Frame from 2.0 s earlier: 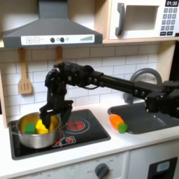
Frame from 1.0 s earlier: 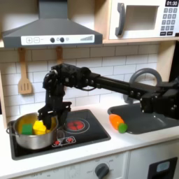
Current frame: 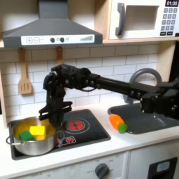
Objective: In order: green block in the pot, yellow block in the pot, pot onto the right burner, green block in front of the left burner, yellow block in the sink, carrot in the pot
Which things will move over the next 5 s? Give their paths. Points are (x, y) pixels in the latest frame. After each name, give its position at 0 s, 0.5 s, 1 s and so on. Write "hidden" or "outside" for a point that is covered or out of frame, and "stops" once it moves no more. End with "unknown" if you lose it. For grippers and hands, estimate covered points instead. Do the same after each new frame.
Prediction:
steel pot: (35, 136) (43, 133) (50, 130) (57, 128) (63, 126) (69, 125) (76, 123) (81, 122) (83, 123) (84, 123) (84, 123)
green block: (27, 138) (35, 135) (42, 132) (48, 130) (55, 128) (61, 127) (68, 125) (73, 124) (75, 124) (76, 125) (77, 125)
yellow block: (38, 133) (46, 130) (53, 127) (59, 125) (65, 124) (71, 122) (78, 121) (83, 120) (85, 120) (87, 121) (87, 121)
gripper: (56, 123) (61, 122) (70, 119) (75, 118) (82, 116) (88, 116) (94, 114) (99, 113) (101, 114) (103, 113) (102, 106)

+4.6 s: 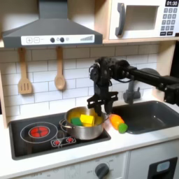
gripper: (103, 112) (102, 106) (94, 105) (85, 108) (80, 110) (77, 113) (77, 118) (79, 122) (81, 125) (81, 126) (82, 125)

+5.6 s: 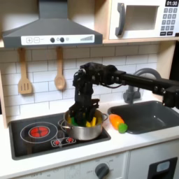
green block: (78, 123) (77, 114) (71, 111) (64, 110) (56, 113) (47, 116) (40, 119) (38, 125) (36, 133) (34, 140) (32, 145)
gripper: (84, 120) (82, 113) (80, 105) (71, 107) (63, 112) (54, 115) (46, 116) (44, 121) (47, 120) (62, 113) (76, 111)

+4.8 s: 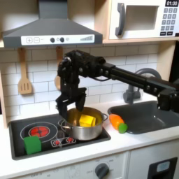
gripper: (71, 111) (82, 111) (89, 112) (94, 111) (91, 111) (89, 112) (88, 116) (89, 118) (87, 121) (87, 123) (85, 124)

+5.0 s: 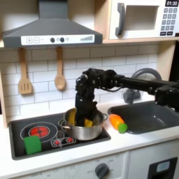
yellow block: (85, 123) (85, 123) (85, 120) (85, 113) (90, 103) (100, 95) (114, 94) (128, 99) (140, 102) (142, 106) (142, 108)
gripper: (85, 124) (85, 125) (85, 122) (84, 113) (87, 105) (98, 95) (114, 94) (127, 98) (139, 101) (143, 105) (141, 107)

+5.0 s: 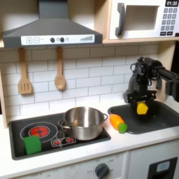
yellow block: (142, 108) (142, 118) (142, 124) stops
toy carrot: (118, 123) (118, 123) (118, 123) (118, 123) (118, 123) (118, 123) (118, 123) (118, 123) (119, 123) (118, 124) (120, 118)
gripper: (141, 107) (140, 108) (135, 104) (129, 99) (126, 103) (124, 111) (122, 115) (119, 118) (117, 122) (117, 122) (118, 118)

